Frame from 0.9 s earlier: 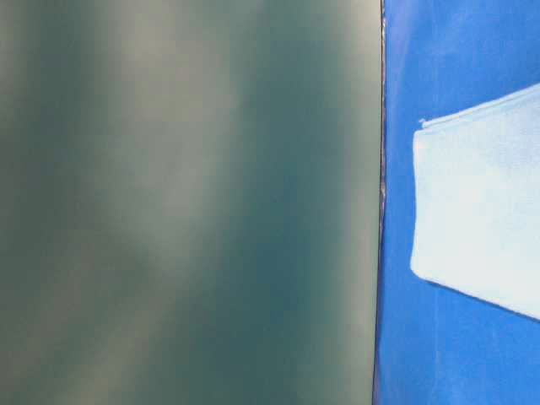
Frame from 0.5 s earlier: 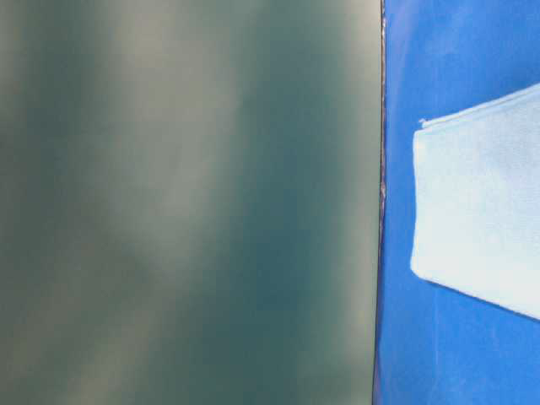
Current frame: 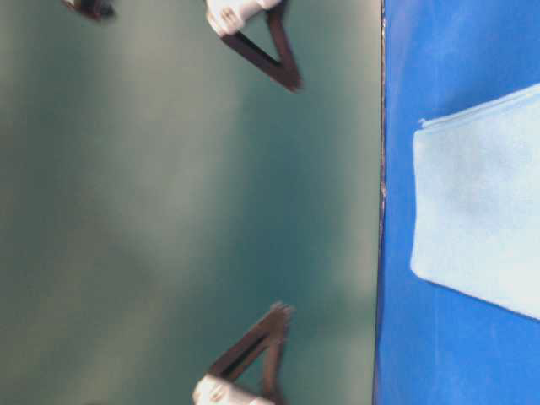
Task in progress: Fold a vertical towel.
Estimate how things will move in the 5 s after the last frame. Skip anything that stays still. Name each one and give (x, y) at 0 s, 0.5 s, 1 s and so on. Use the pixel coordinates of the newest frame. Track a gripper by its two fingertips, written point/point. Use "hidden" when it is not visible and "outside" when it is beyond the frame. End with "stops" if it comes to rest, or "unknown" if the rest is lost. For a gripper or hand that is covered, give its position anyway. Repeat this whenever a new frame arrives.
light blue towel: (488, 202) (488, 202) (488, 202) (486, 201) (477, 197) (456, 191) (445, 188) (468, 188) (498, 187) stops
left gripper: (292, 310)/(279, 304) (404, 267)/(395, 261) (419, 259)/(413, 253) (426, 255)/(421, 250) (408, 251)/(403, 246) (362, 252)/(356, 247) (351, 258)/(343, 252) (409, 262)/(399, 255) (483, 267)/(471, 257) (435, 303)/(424, 283) (356, 348)/(346, 316)
right gripper: (301, 86)/(295, 91) (416, 130)/(411, 135) (427, 132)/(421, 139) (430, 131)/(424, 139) (414, 127)/(409, 134) (367, 128)/(361, 135) (338, 117)/(331, 124) (385, 106)/(377, 115) (450, 97)/(441, 108) (407, 70)/(397, 87) (335, 38)/(325, 63)

